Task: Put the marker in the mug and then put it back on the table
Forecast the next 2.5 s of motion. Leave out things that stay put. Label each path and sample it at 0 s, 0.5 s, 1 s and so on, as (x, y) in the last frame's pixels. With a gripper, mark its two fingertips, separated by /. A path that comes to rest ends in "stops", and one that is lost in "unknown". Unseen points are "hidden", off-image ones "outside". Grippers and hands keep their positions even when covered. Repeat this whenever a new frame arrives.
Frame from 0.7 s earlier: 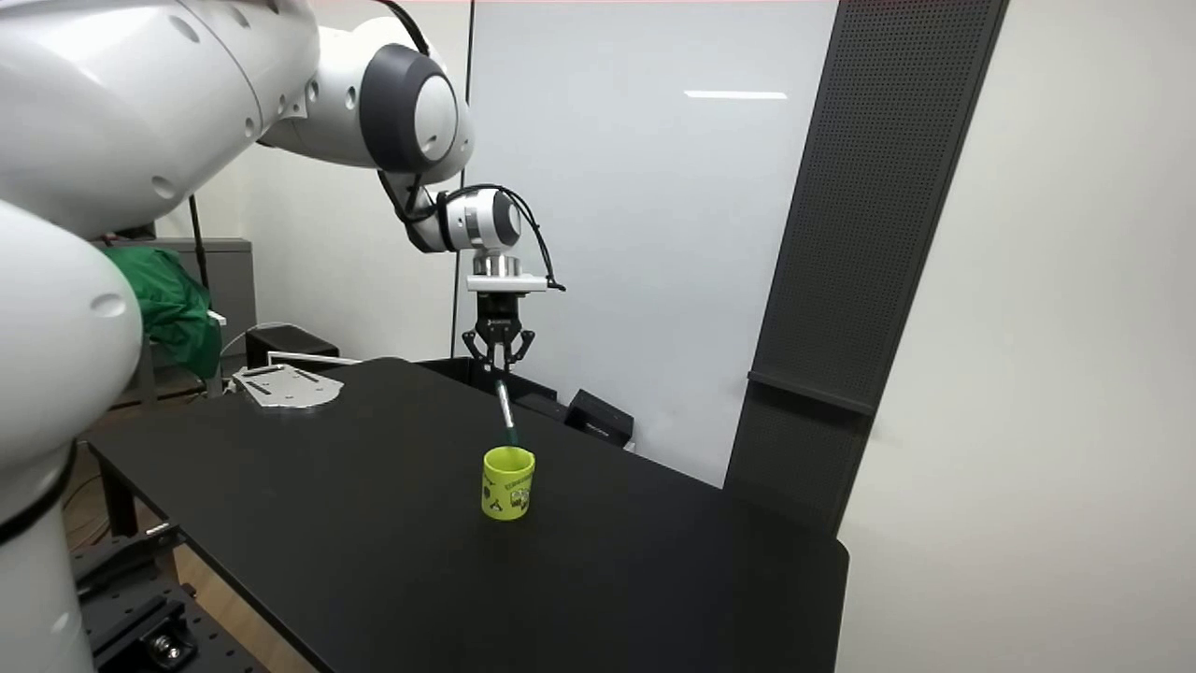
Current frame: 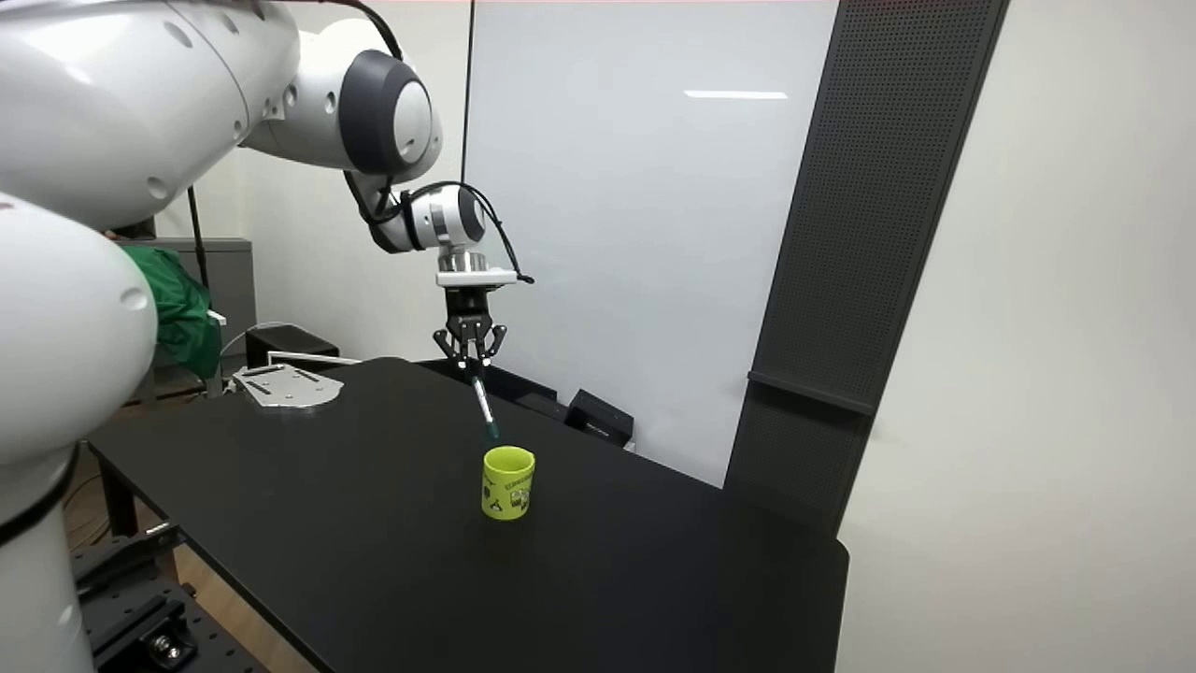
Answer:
white marker with green cap: (484, 402) (481, 406) (467, 416) (454, 436) (447, 451) (445, 463)
gripper: (481, 380)/(470, 381) (474, 386)/(464, 389) (461, 397)/(451, 400) (447, 416)/(437, 420) (440, 429)/(429, 432) (441, 433)/(426, 436)

